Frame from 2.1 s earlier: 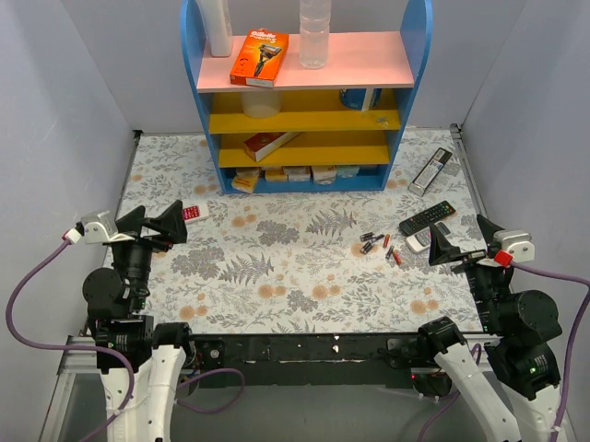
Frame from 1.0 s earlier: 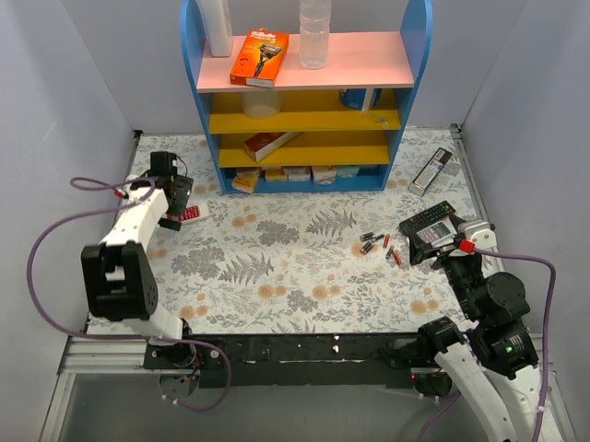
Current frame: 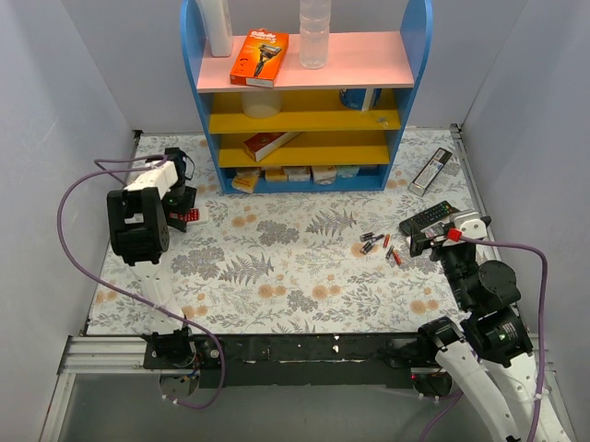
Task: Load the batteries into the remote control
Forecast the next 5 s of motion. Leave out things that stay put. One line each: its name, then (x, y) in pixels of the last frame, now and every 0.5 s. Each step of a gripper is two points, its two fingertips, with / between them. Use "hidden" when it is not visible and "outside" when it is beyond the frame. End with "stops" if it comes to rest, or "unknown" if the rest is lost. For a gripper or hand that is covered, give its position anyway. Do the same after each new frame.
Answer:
white remote with red buttons: (187, 216) (197, 237) (242, 224) (270, 201) (286, 196) (297, 193) (295, 193) (291, 193) (288, 205) (284, 216) (282, 223)
white battery cover: hidden hidden hidden hidden hidden hidden hidden (301, 211) hidden hidden (291, 240)
robot's left gripper: (182, 233)/(189, 211) (195, 248)/(203, 233) (240, 231)/(252, 218) (270, 215)/(278, 206) (298, 212)/(303, 204) (302, 207)/(305, 200) (300, 208)/(305, 200) (284, 200)/(300, 188) (280, 207)/(297, 191) (282, 208)/(291, 199) (279, 212)/(282, 209)
robot's right gripper: (411, 218)/(450, 208) (374, 226)/(404, 210) (331, 246)/(349, 236) (301, 240)/(311, 233) (299, 229)/(306, 221) (298, 221)/(300, 216) (297, 222)/(298, 219) (294, 222)/(303, 214) (293, 237)/(306, 225) (290, 245)/(304, 231) (288, 249)/(302, 234)

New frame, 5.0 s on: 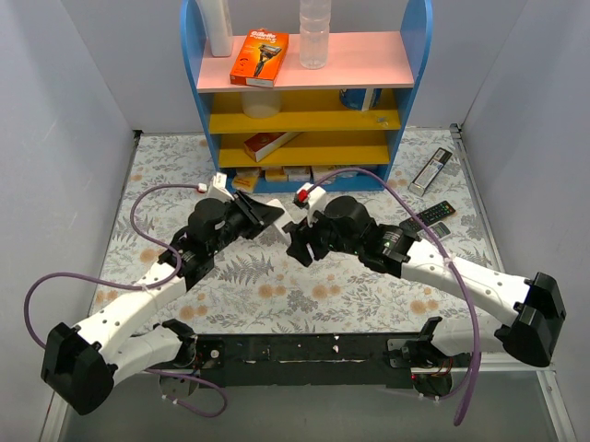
white remote with red buttons: (282, 224) (283, 229) (287, 228) (289, 225) (290, 231) (291, 234) (293, 235) (290, 234) (289, 235) (286, 243) (280, 247)
white battery cover: (291, 240) (292, 249) (297, 248) (300, 244) (301, 249) (302, 251) (304, 252) (305, 254) (306, 256) hidden (325, 278)
robot's left gripper: (279, 212)/(282, 209) (277, 214)/(279, 213) (283, 213)/(285, 212) (285, 209)/(287, 209) (284, 215)/(286, 214) (284, 218)/(285, 216) (286, 219)/(287, 218) (280, 217)/(282, 215) (280, 218)/(282, 217) (280, 228)/(282, 227) (276, 237)/(278, 235)
robot's right gripper: (287, 249)/(302, 234) (294, 241)/(317, 227) (297, 245)/(311, 239) (300, 239)/(308, 236) (303, 242)/(307, 242) (306, 245)/(309, 245) (308, 246)/(312, 247) (314, 251)/(318, 253) (317, 250)/(318, 251) (319, 249)/(319, 250) (326, 263)/(326, 263)

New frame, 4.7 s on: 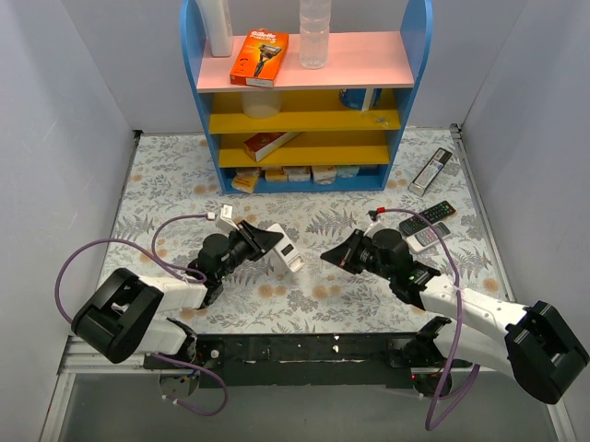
white remote with red buttons: (284, 248) (278, 247) (270, 248) (270, 251) (270, 252) (270, 256) (268, 263) (266, 266) stops
white battery cover: hidden (325, 278) (307, 279) (306, 288) stops
robot's left gripper: (279, 235)/(281, 233) (272, 233)/(275, 231) (263, 233)/(265, 232) (263, 236)/(266, 235) (263, 237)/(266, 236) (264, 242)/(267, 241) (262, 249)/(265, 249) stops
robot's right gripper: (323, 254)/(323, 254) (322, 267)/(322, 267) (308, 264)/(308, 264) (323, 283)/(323, 283) (323, 274)/(329, 275) (344, 246)/(368, 248) (378, 253)/(394, 257) (389, 250)/(396, 252) stops

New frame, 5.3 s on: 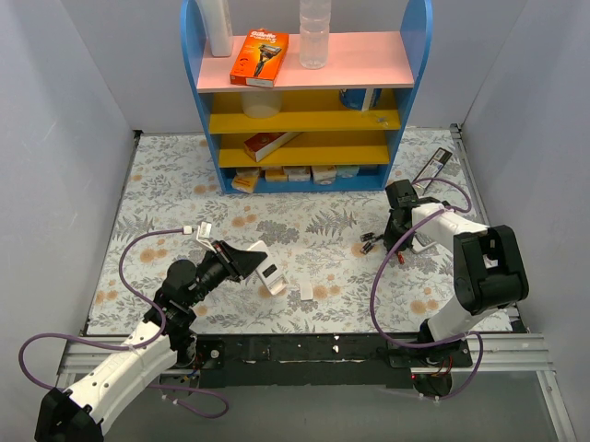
white remote with red buttons: (267, 268) (273, 266) (281, 263) (290, 258) (294, 254) stops
robot's left gripper: (262, 252)/(265, 252) (266, 253)/(268, 253) (279, 246)/(282, 245) (293, 240)/(295, 240) (297, 236)/(298, 235) stops
robot's right gripper: (391, 249)/(393, 249) (388, 238)/(389, 238) (329, 235)/(329, 234) (292, 256)/(292, 254) (290, 269)/(290, 268) (288, 277)/(288, 275) stops

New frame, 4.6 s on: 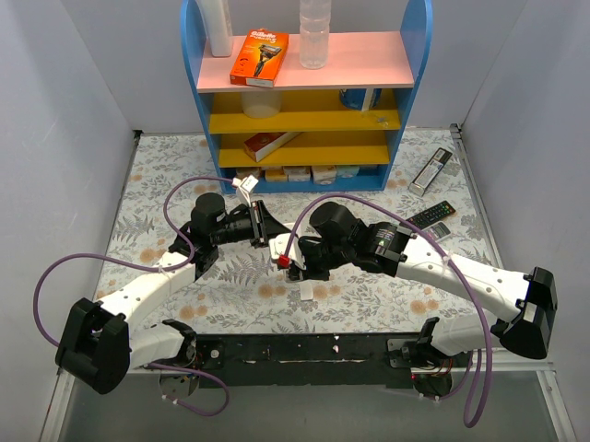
robot's left gripper: (296, 237)/(298, 236) (296, 236)/(298, 235) (296, 235)/(298, 234) (296, 235)/(298, 234) (296, 235)/(297, 234) (294, 240)/(296, 238) (286, 236)/(288, 234) stops
robot's right gripper: (290, 277)/(289, 276) (290, 279)/(289, 275) (291, 282)/(289, 273) (293, 285)/(291, 270) (294, 287)/(292, 269) (290, 277)/(291, 254) (287, 265)/(299, 250) (285, 270)/(293, 263) stops

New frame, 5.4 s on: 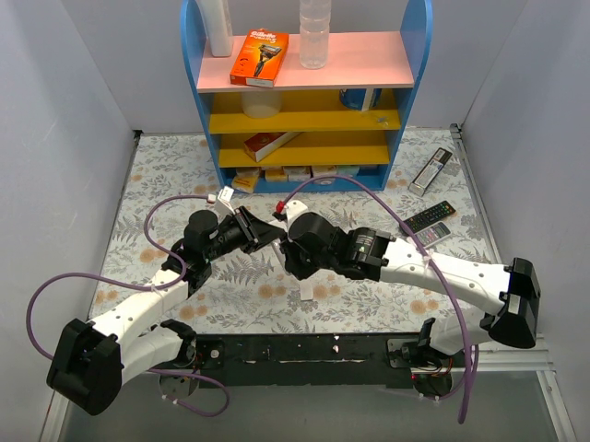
white remote with red buttons: (286, 248) (285, 245) (285, 243) (282, 249) (279, 258) (275, 263) (273, 266) stops
black battery: hidden hidden (294, 261) (292, 266) (288, 275) (285, 281) (283, 284) stops
robot's left gripper: (282, 232)/(284, 230) (280, 232)/(282, 229) (280, 231)/(281, 228) (277, 233)/(279, 231) (273, 242)/(276, 241) (271, 248)/(273, 248) (269, 253)/(271, 253) stops
robot's right gripper: (287, 266)/(288, 265) (290, 262)/(290, 262) (294, 256)/(294, 256) (292, 257)/(301, 252) (321, 230)/(352, 223) (379, 235)/(395, 240) (372, 242)/(379, 245) (373, 245)/(377, 247) (373, 242)/(376, 245) (374, 245)/(378, 247) (378, 250)/(379, 251)

